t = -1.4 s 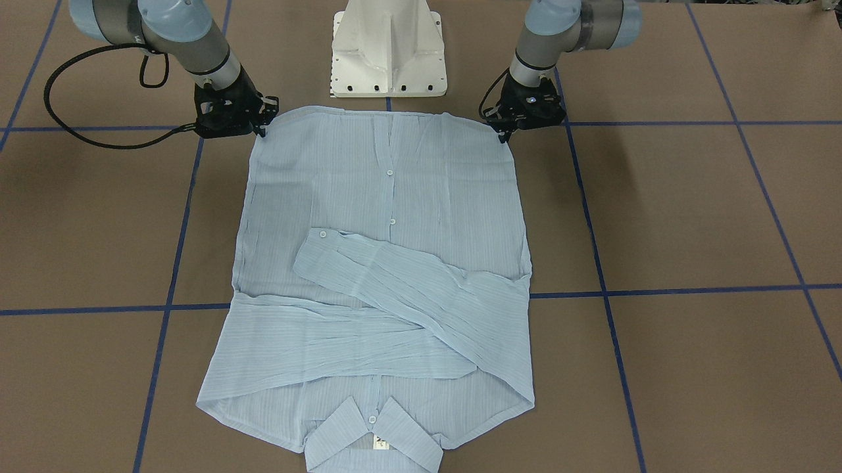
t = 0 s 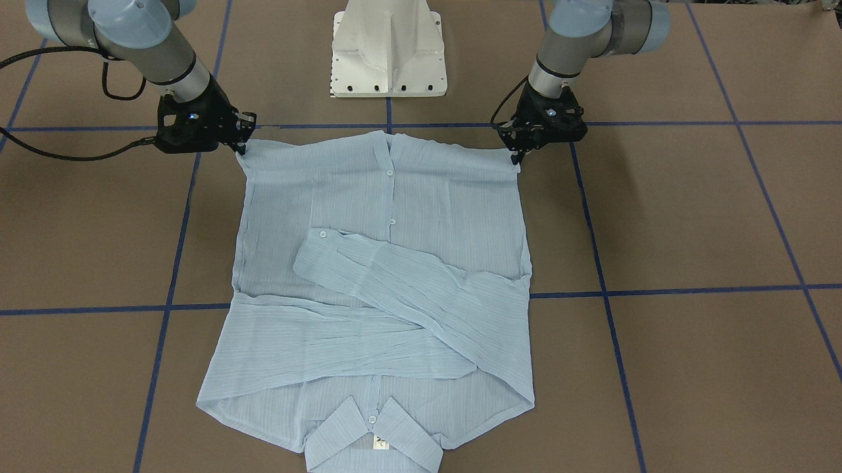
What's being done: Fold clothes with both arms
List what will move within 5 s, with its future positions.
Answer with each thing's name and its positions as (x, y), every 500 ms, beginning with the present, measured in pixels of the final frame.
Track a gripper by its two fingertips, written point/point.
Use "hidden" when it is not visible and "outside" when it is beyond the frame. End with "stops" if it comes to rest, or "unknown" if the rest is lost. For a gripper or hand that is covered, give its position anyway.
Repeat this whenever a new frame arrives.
light blue button-up shirt: (378, 297) (377, 307) (376, 316) (376, 327) (375, 336) (375, 342) (375, 347) stops
robot's left gripper: (514, 163)/(514, 163) (518, 170)/(518, 170) (545, 187)/(544, 187) (534, 223)/(534, 223) (544, 284)/(544, 284) (553, 340)/(552, 340) (542, 368)/(541, 368) (544, 378)/(543, 378) (546, 380)/(546, 380) (548, 381)/(542, 382) (565, 376)/(528, 381)
robot's right gripper: (243, 152)/(243, 152) (238, 161)/(238, 161) (237, 192)/(237, 192) (218, 230)/(218, 230) (202, 275)/(202, 275) (203, 315)/(203, 315) (199, 337)/(199, 337) (196, 352)/(196, 352) (192, 355)/(192, 355) (199, 355)/(190, 353) (211, 359)/(167, 346)

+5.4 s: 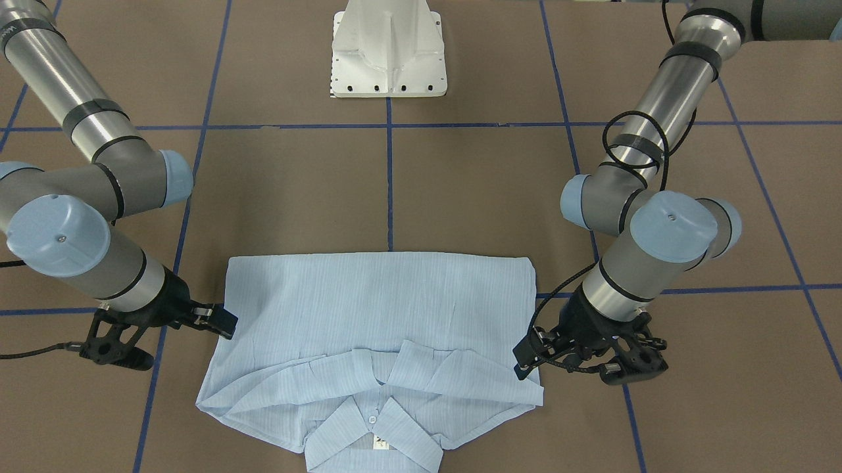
light blue button-up shirt: (375, 349) (375, 349) (375, 349) (375, 349) (375, 349) (371, 346) (358, 336) (342, 300) (323, 249) (304, 198) (299, 186)
robot's left gripper: (565, 369)/(520, 375) (565, 364)/(520, 370) (566, 363)/(521, 369) (566, 363)/(523, 368) (570, 361)/(528, 367) (568, 362)/(529, 368) (565, 361)/(528, 366) (568, 355)/(531, 360) (567, 349)/(532, 354) (565, 343)/(530, 348) (535, 315)/(496, 317)
robot's right gripper: (229, 336)/(181, 327) (244, 280)/(199, 277) (262, 262)/(219, 261) (257, 268)/(217, 266) (254, 271)/(222, 270) (241, 270)/(240, 270) (230, 249)/(229, 249) (219, 187)/(218, 187) (237, 99)/(237, 99) (269, 41)/(269, 41) (283, 54)/(263, 63)

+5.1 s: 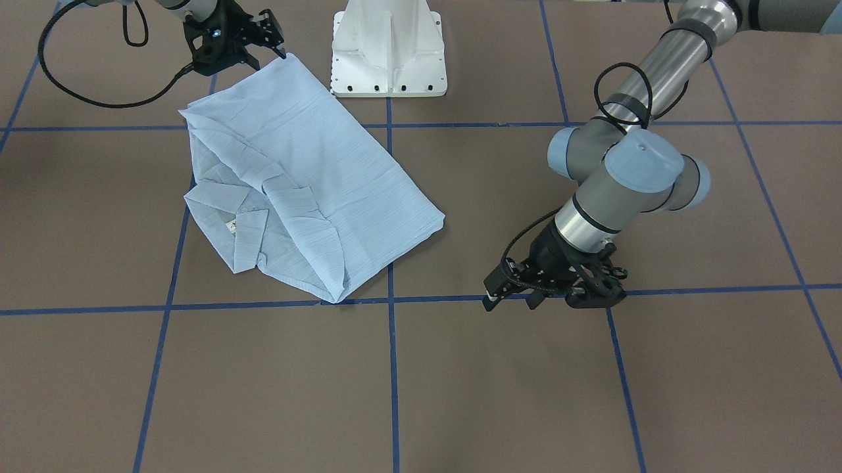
light blue button-up shirt: (299, 187) (299, 187) (299, 187) (299, 187) (299, 187) (315, 203) (341, 229) (366, 254) (375, 265) (379, 272) (382, 279)
robot's left gripper: (527, 308)/(488, 309) (469, 240)/(433, 240) (444, 205)/(409, 207) (443, 211)/(412, 214) (435, 214)/(417, 216) (430, 220)/(430, 220) (465, 270)/(465, 270) (469, 344)/(469, 344) (474, 382)/(474, 382) (481, 379)/(459, 384) (507, 336)/(464, 340)
robot's right gripper: (284, 58)/(260, 68) (275, 83)/(234, 101) (270, 97)/(228, 115) (270, 102)/(228, 118) (269, 103)/(227, 119) (268, 105)/(226, 121) (265, 107)/(224, 123) (269, 109)/(227, 126) (270, 115)/(227, 132) (279, 136)/(235, 151) (318, 150)/(273, 162)

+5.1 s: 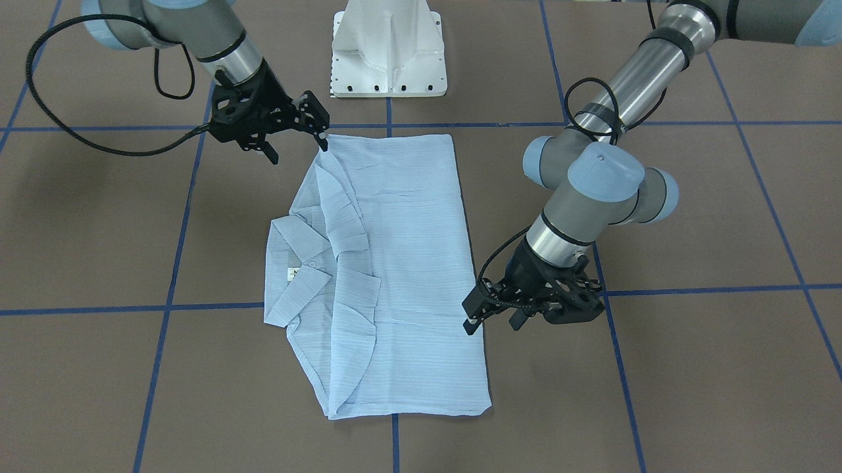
robot's left gripper: (511, 328)/(469, 332) (537, 278)/(495, 277) (539, 269)/(498, 269) (539, 271)/(497, 270) (536, 270)/(494, 270) (533, 270)/(492, 269) (534, 270)/(493, 269) (534, 270)/(492, 269) (532, 270)/(491, 269) (530, 269)/(489, 268) (519, 263)/(478, 262)
robot's right gripper: (326, 150)/(280, 162) (361, 161)/(316, 170) (361, 173)/(319, 180) (354, 176)/(312, 183) (348, 180)/(306, 187) (342, 183)/(300, 191) (345, 180)/(303, 189) (348, 176)/(307, 185) (343, 178)/(303, 187) (328, 188)/(287, 197) (283, 202)/(239, 211)

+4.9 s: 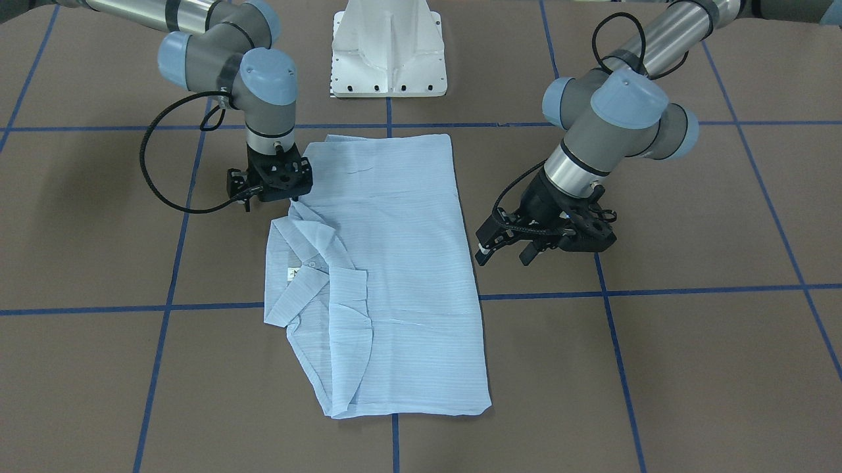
robot's left gripper: (520, 263)/(480, 263) (517, 262)/(476, 261) (517, 262)/(477, 262) (519, 263)/(478, 263) (519, 264)/(479, 264) (518, 264)/(478, 264) (517, 264)/(476, 264) (514, 263)/(473, 263) (510, 261)/(469, 260) (506, 256)/(465, 253) (501, 249)/(459, 244)
robot's right gripper: (292, 201)/(248, 210) (261, 203)/(215, 213) (304, 210)/(256, 224) (339, 236)/(293, 250) (343, 245)/(299, 259) (336, 248)/(293, 262) (310, 263)/(264, 276) (244, 281)/(193, 297) (262, 280)/(209, 300) (310, 299)/(259, 321) (339, 295)/(293, 317)

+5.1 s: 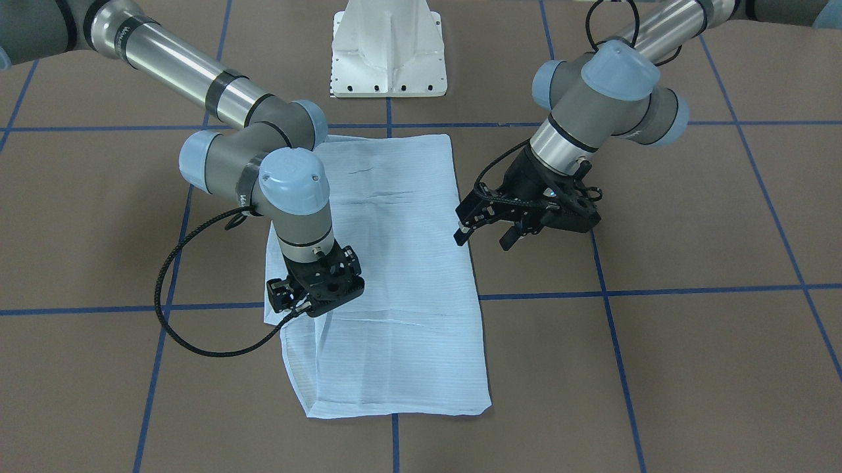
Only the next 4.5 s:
robot's left gripper: (500, 248)/(458, 243) (496, 246)/(454, 240) (493, 245)/(450, 239) (490, 245)/(448, 239) (489, 244)/(447, 239) (471, 209)/(431, 205) (444, 148)/(410, 149) (435, 124)/(404, 129) (452, 131)/(423, 138) (452, 137)/(425, 143)
robot's right gripper: (341, 293)/(296, 315) (336, 287)/(292, 308) (313, 297)/(267, 316) (289, 309)/(241, 330) (283, 311)/(234, 333) (286, 268)/(237, 290) (286, 213)/(238, 230) (288, 182)/(241, 197) stops

